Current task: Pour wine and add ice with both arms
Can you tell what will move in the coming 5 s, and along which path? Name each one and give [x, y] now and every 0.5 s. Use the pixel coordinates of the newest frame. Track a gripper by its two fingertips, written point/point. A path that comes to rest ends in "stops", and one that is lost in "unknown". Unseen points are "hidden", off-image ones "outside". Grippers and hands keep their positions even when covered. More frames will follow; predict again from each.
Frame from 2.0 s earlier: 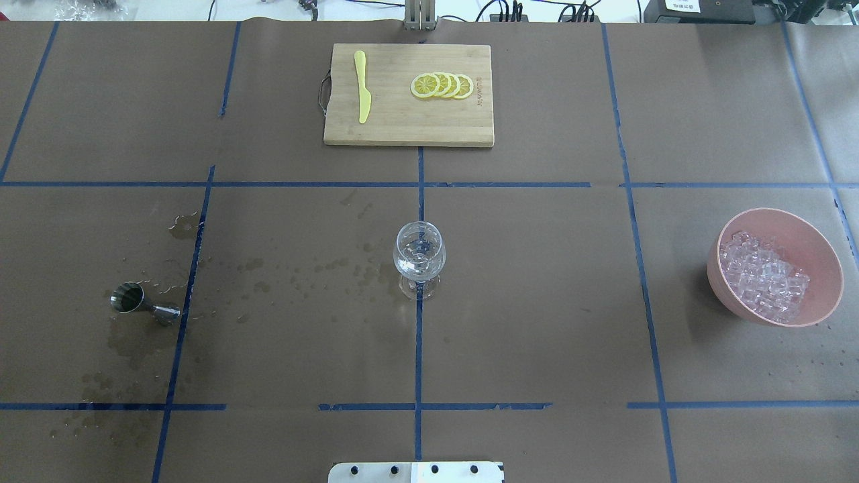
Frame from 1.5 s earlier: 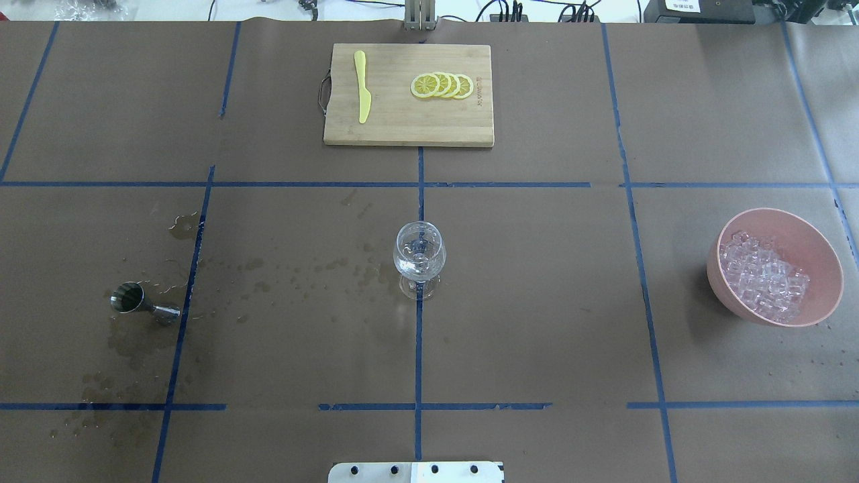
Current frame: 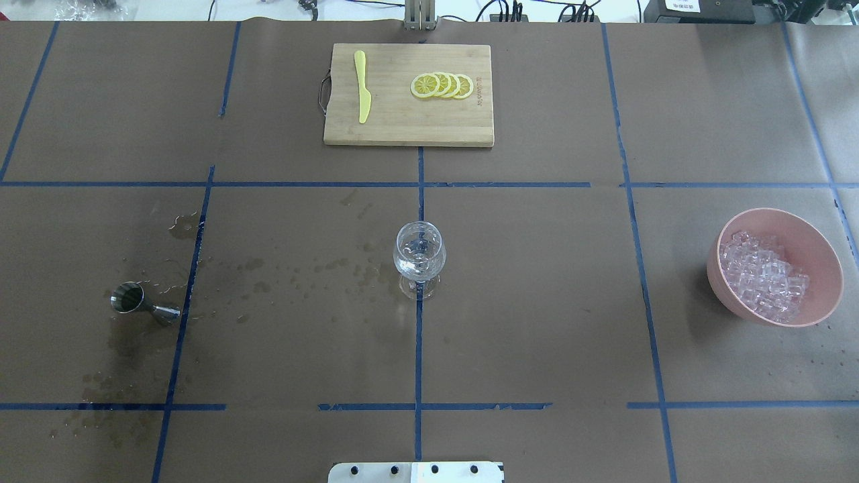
robot's left gripper: outside outside outside/[47, 166] [66, 193]/[118, 212] [94, 252]/[147, 267] [100, 281]/[152, 294] [116, 295]/[166, 307] [133, 298]/[174, 308] [140, 298]/[170, 305] [141, 298]/[166, 304] [144, 298]/[163, 302]

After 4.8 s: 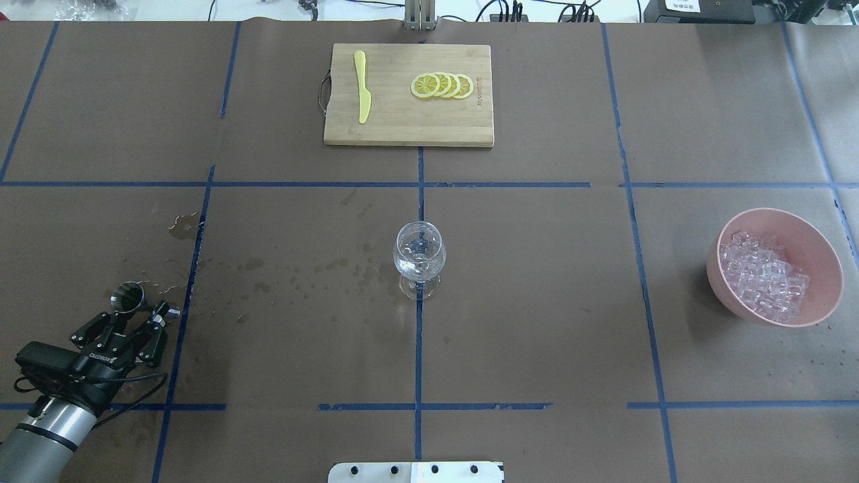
steel jigger: [142, 303] [139, 295] [136, 286] [133, 278] [189, 253] [246, 233] [302, 219] [348, 223] [389, 226] [384, 224] [379, 221]
robot's left gripper: [141, 298]/[165, 304] [146, 296]/[157, 299] [142, 291]/[152, 294] [142, 270]/[154, 275] [198, 243]/[211, 249] [251, 222]/[264, 228] [298, 213]/[311, 220] [353, 217]/[364, 224] [373, 217]/[383, 225] [377, 214]/[385, 223] [372, 208]/[378, 217]

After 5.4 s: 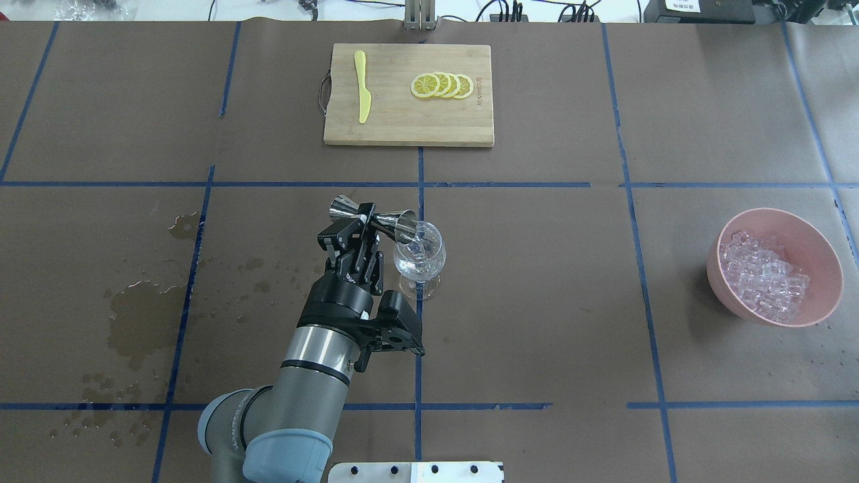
steel jigger: [374, 219] [361, 211] [353, 208] [354, 207] [358, 205] [344, 196] [278, 200] [216, 207] [171, 230] [126, 253] [101, 270]
robot's left gripper: [366, 202]/[371, 211] [357, 195]/[361, 204] [347, 190]/[349, 198] [350, 190]/[352, 198] [355, 188]/[357, 196] [337, 179]/[342, 187] [287, 180]/[295, 189] [200, 189]/[210, 197] [119, 205]/[131, 214] [108, 241]/[119, 251] [113, 266]/[123, 275]

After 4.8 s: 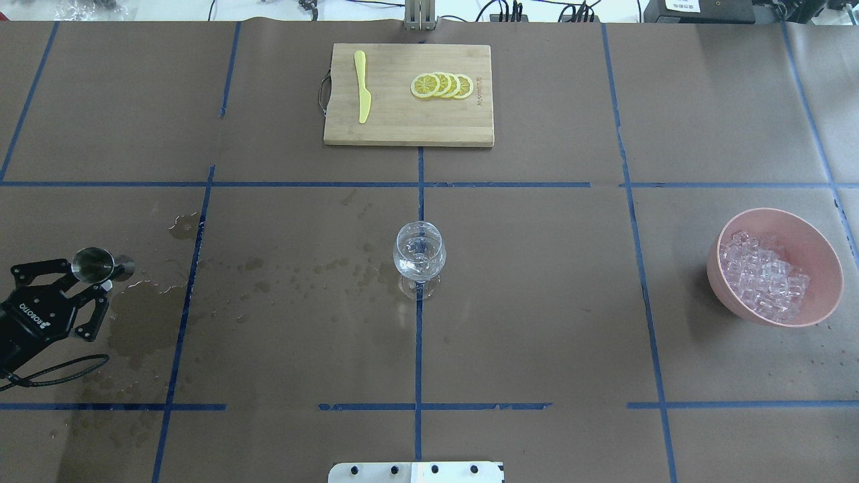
steel jigger: [102, 266] [101, 275] [105, 277] [114, 276] [131, 275] [145, 284] [149, 288] stops
robot's left gripper: [112, 256]/[122, 265] [114, 273]/[122, 280] [118, 277]/[126, 282] [125, 273]/[134, 278] [144, 273]/[153, 278] [156, 281]/[165, 287] [161, 285]/[170, 291] [164, 289]/[172, 295] [162, 289]/[176, 298] [143, 283]/[181, 308] [133, 269]/[173, 294]

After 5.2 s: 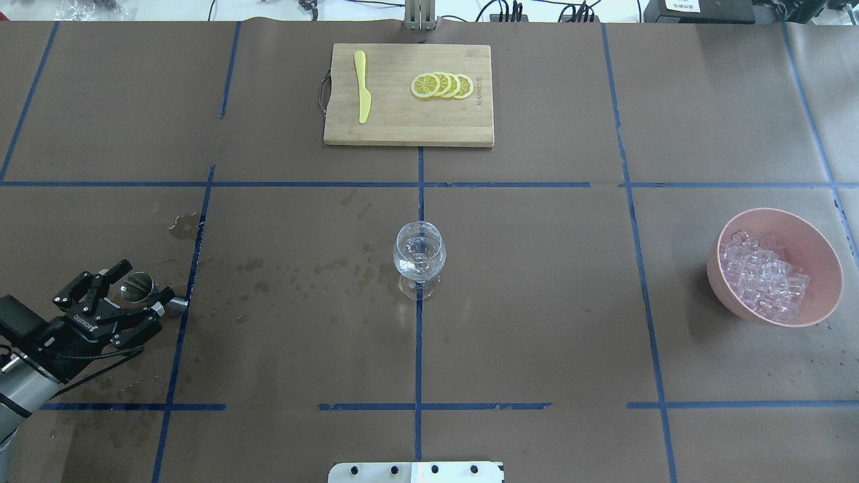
robot's left gripper: [131, 264]/[171, 290] [124, 254]/[165, 283] [99, 205]/[141, 240] [44, 127]/[87, 166] outside/[9, 122] outside outside outside outside outside outside
robot's right gripper: outside outside outside outside outside outside outside outside outside outside [794, 229]/[848, 223]

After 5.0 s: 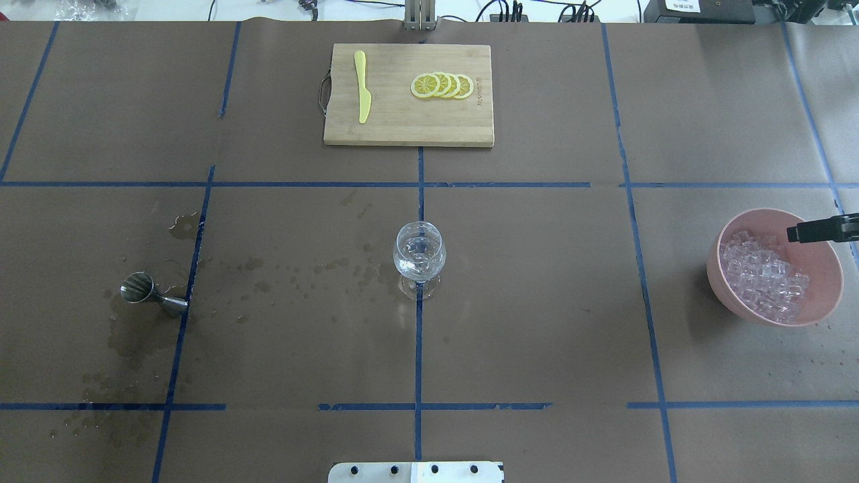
clear ice cube: [764, 274] [764, 274] [764, 274] [764, 274] [764, 274] [762, 272] [743, 247] [663, 233] [562, 227] [482, 228] hidden
robot's right gripper: [791, 232]/[844, 227] [762, 265]/[807, 261] [759, 273]/[793, 270] [756, 275]/[787, 271] [757, 271]/[780, 268] [756, 262]/[772, 260] [740, 242]/[756, 240] [663, 214]/[681, 215] [547, 221]/[566, 222] [431, 225]/[450, 227] [407, 241]/[426, 242]

